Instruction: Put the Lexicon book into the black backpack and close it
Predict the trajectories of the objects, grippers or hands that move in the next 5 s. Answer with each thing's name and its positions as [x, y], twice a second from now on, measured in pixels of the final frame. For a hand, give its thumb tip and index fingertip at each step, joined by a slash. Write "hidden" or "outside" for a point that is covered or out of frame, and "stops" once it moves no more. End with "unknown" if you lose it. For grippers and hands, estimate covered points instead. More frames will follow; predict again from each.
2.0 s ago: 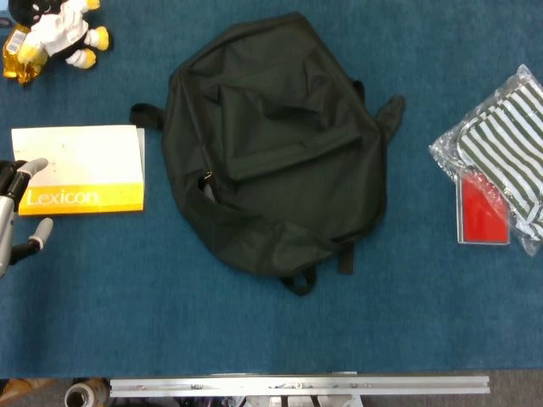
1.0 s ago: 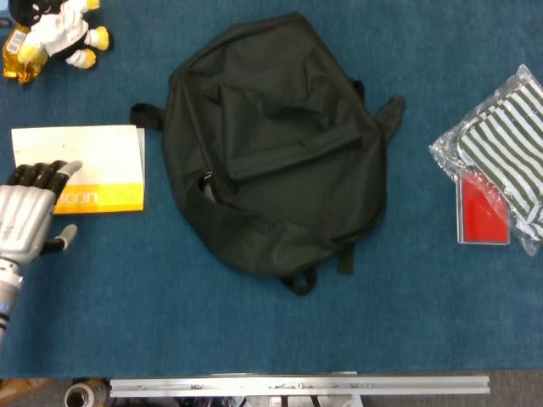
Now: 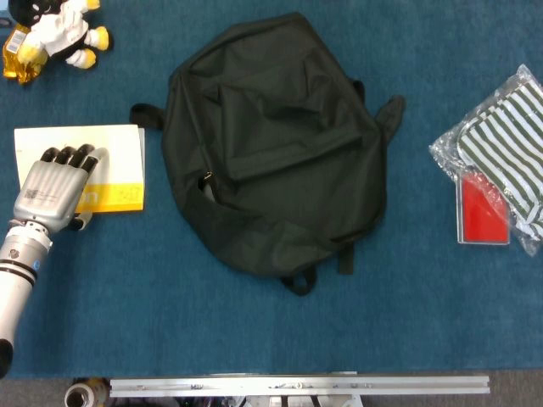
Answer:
white and yellow Lexicon book: [80, 170] [82, 170] [82, 170] [82, 168] [82, 163] [83, 155] [83, 140] [87, 128] [84, 122] [83, 121] [81, 110]
left robot hand: [89, 214]/[103, 152] [89, 216]/[103, 157] [90, 213]/[102, 153] [91, 211]/[102, 152] [92, 204]/[100, 147] [93, 191]/[96, 141] [91, 173]/[89, 137] [95, 155]/[89, 141] [90, 147]/[84, 141] [86, 142]/[79, 136] [86, 150]/[76, 146]

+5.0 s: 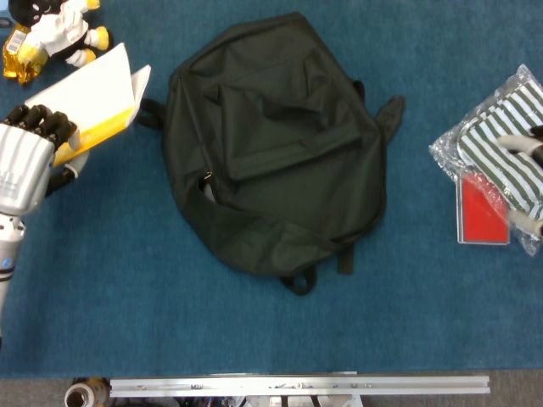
white and yellow Lexicon book: [81, 110] [92, 137] [97, 146] [100, 152] [99, 153] [96, 153] [98, 153] [97, 153] [94, 153] [94, 152] [91, 148]
left robot hand: [86, 150]/[76, 146] [93, 178]/[84, 175] [92, 192]/[83, 187] [95, 197]/[84, 192] [94, 198]/[83, 193] [93, 199]/[82, 194] [95, 199]/[84, 195] [95, 199]/[83, 195] [92, 199]/[81, 195] [92, 198]/[81, 194] [89, 195]/[77, 190]
right robot hand: [509, 215]/[499, 141] [419, 243]/[384, 181] [387, 239]/[346, 187] [367, 241]/[325, 196] [353, 240]/[311, 197] [346, 230]/[306, 187] [352, 218]/[315, 175] [349, 214]/[313, 173] [338, 200]/[307, 166] [334, 187]/[313, 166] [318, 168]/[307, 156]

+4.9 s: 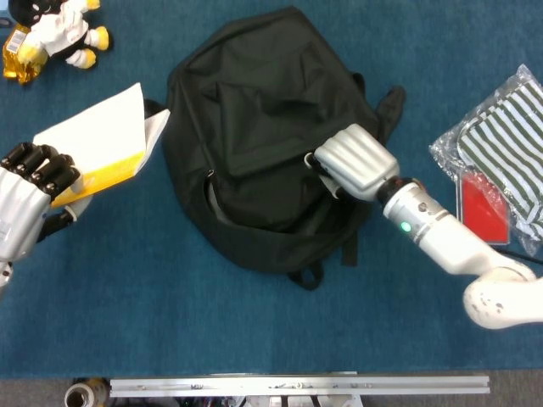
white and yellow Lexicon book: [92, 148] [87, 147] [117, 166] [169, 175] [211, 181] [221, 193] [227, 198] [237, 200] [246, 198] [246, 195] [242, 176]
black backpack: [271, 142] [271, 144] [270, 145] [268, 146] [265, 146] [260, 145] [257, 144] stops
left robot hand: [90, 195]/[78, 190] [84, 196]/[72, 190] [109, 215]/[98, 208] [151, 222]/[151, 211] [187, 226]/[198, 212] [205, 232]/[216, 222] [208, 237]/[219, 227] [220, 236]/[232, 226] [229, 232]/[243, 221] [231, 229]/[245, 217] [222, 211]/[237, 190]
right robot hand: [322, 177]/[310, 165] [304, 131]/[295, 121] [302, 87]/[294, 76] [295, 62]/[289, 48] [283, 42]/[277, 25] [264, 42]/[259, 25] [247, 40]/[242, 23] [248, 38]/[243, 21] [249, 36]/[244, 19] [247, 37]/[242, 21] [242, 42]/[238, 26]

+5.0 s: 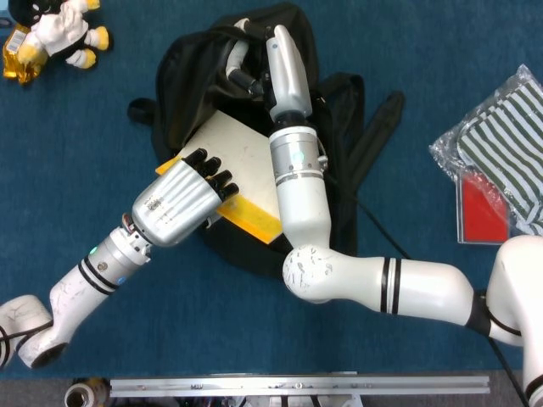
white and yellow Lexicon book: [242, 176] [236, 167] [237, 162] [245, 157] [251, 153] [251, 151] [247, 161] stops
left robot hand: [222, 211]/[237, 190] [221, 202]/[232, 178] [231, 198]/[242, 173] [242, 192]/[253, 167] [250, 189]/[261, 164] [247, 180]/[258, 155] [228, 180]/[240, 154] [182, 190]/[194, 153] [124, 186]/[131, 139] [87, 176]/[88, 127] [70, 172]/[69, 123]
right robot hand: [242, 42]/[238, 26] [241, 44]/[237, 28] [240, 46]/[236, 29] [237, 49]/[234, 32] [237, 49]/[234, 32] [239, 49]/[235, 33] [242, 49]/[238, 33] [249, 51]/[245, 34] [249, 68]/[243, 50] [226, 129]/[220, 70] [219, 185]/[210, 84]

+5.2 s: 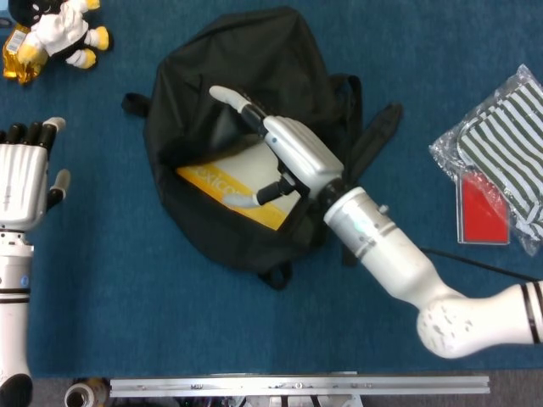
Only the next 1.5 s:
left robot hand: [65, 171]/[64, 122] [64, 170]/[64, 120] [61, 176]/[59, 127] [54, 188]/[53, 142]
right robot hand: [224, 199]/[211, 90] [266, 207]/[248, 97] [379, 163]/[364, 103] [519, 171]/[516, 148]

